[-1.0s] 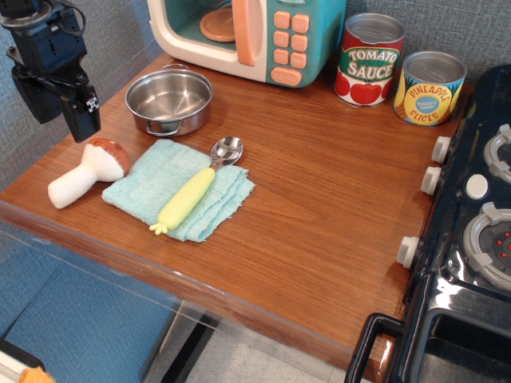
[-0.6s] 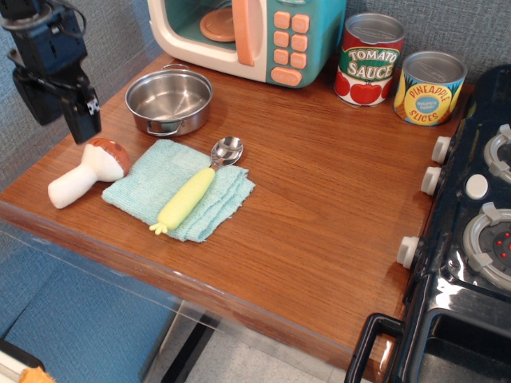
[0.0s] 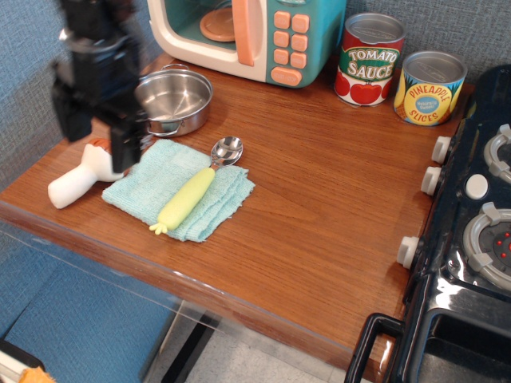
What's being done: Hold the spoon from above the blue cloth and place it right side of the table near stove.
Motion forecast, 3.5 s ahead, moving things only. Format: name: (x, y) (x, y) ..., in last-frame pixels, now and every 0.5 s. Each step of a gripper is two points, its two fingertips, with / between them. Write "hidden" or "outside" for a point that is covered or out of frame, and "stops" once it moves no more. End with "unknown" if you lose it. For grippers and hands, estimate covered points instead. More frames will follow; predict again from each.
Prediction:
spoon with yellow-green handle: (197, 186) (197, 186) (197, 186) (202, 176) (207, 167) (272, 141) (330, 145) (348, 150)
black robot gripper: (75, 139)/(122, 170) (121, 164)/(172, 202) (141, 204)/(191, 235) (149, 201)/(189, 224) (157, 198)/(187, 213) (224, 173)/(251, 186) (290, 180)/(317, 192) (318, 184)/(350, 194)

